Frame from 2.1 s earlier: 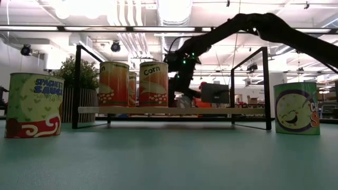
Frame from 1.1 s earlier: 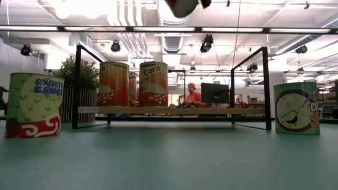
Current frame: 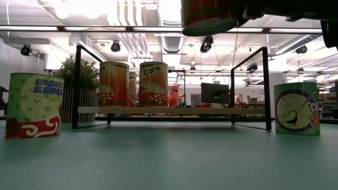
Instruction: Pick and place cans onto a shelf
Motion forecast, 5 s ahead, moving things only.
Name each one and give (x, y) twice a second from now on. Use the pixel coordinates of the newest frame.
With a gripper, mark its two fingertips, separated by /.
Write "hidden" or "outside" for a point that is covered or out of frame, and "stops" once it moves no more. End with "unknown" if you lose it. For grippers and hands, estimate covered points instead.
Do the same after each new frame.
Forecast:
red and yellow pineapple can: (210, 6) (209, 11) (207, 17) (206, 22) (206, 24) (209, 24) (200, 14) (174, 8) (166, 40) (163, 66) (171, 72)
robot's left gripper: outside outside outside outside (197, 0)/outside outside outside outside (167, 30)/(176, 27) (163, 55)/(174, 51) (177, 53)/(189, 45)
robot's right gripper: outside outside outside/(192, 9) (185, 2)/(191, 12) (185, 3)/(191, 13) (185, 1)/(192, 15) outside outside outside outside outside

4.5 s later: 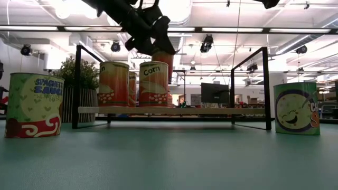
red and yellow pineapple can: (163, 66) (171, 72) (179, 77) (179, 83) (179, 89) (179, 89) (179, 89) (179, 89) (179, 89) (167, 90) (163, 90)
robot's left gripper: (163, 55)/(174, 51) (177, 53)/(189, 45) (178, 65)/(191, 61) (179, 72)/(192, 69) (178, 69)/(191, 66) (168, 13)/(177, 8) outside outside stops
robot's right gripper: outside outside outside outside outside outside outside (194, 59)/(194, 59) (195, 80)/(195, 80) (179, 75)/(179, 75) (170, 77)/(170, 77)

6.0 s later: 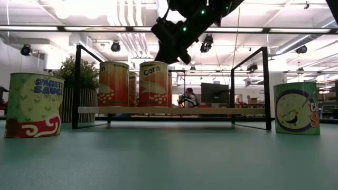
robot's right gripper: (152, 69)/(152, 69) (150, 77)/(150, 77) (149, 76)/(149, 76) (148, 68)/(148, 68) (140, 56)/(140, 56) (125, 58)/(125, 58) (121, 77)/(121, 77) (120, 76)/(120, 76) (119, 73)/(119, 73) (123, 47)/(123, 47) (171, 4)/(171, 4)

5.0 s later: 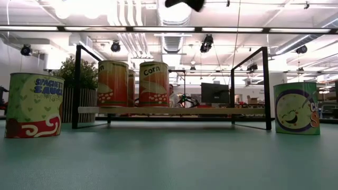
green soup can with smiling face: (297, 108) (297, 108) (297, 108) (297, 108) (297, 106) (297, 104) (289, 101) (249, 92) (209, 83) (201, 84) (200, 88)
robot's right gripper: (171, 4)/(171, 4) (259, 23)/(259, 23) (294, 59)/(294, 59) (292, 62)/(288, 66) (299, 83)/(294, 83) (305, 95)/(300, 93) (305, 72)/(295, 82) (238, 32)/(235, 45) (204, 69)/(207, 69) (202, 78)/(205, 78) (200, 80)/(204, 79)

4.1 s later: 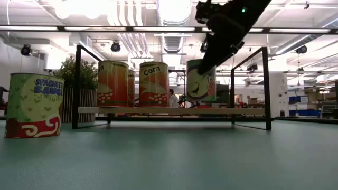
green soup can with smiling face: (201, 81) (200, 85) (200, 88) stops
robot's left gripper: outside outside outside outside outside outside outside (23, 20)/(23, 20) (44, 29)/(33, 26) (42, 50)/(21, 38) (49, 50)/(34, 42)
robot's right gripper: (202, 71)/(206, 72) (201, 79)/(205, 79) (200, 80)/(204, 79) (193, 70)/(198, 71) (208, 19)/(208, 23) outside outside outside stops

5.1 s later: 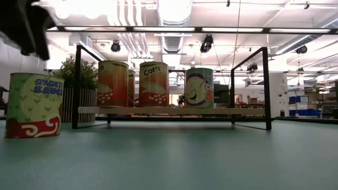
spaghetti sauce can: (35, 106) (36, 106) (34, 106) (34, 106) (89, 41) (136, 5) (166, 16) (184, 25) (190, 36) (196, 59) (195, 75)
robot's left gripper: (47, 60)/(32, 54) (49, 83)/(33, 77) (46, 87)/(30, 80) (50, 94)/(32, 92) (69, 37)/(47, 12) outside (165, 9)/outside (181, 20)/(183, 12) (189, 28)/(190, 23) (196, 50)/(198, 46) (195, 68)/(197, 67)
robot's right gripper: outside outside outside outside outside outside outside outside outside outside outside/(269, 2)

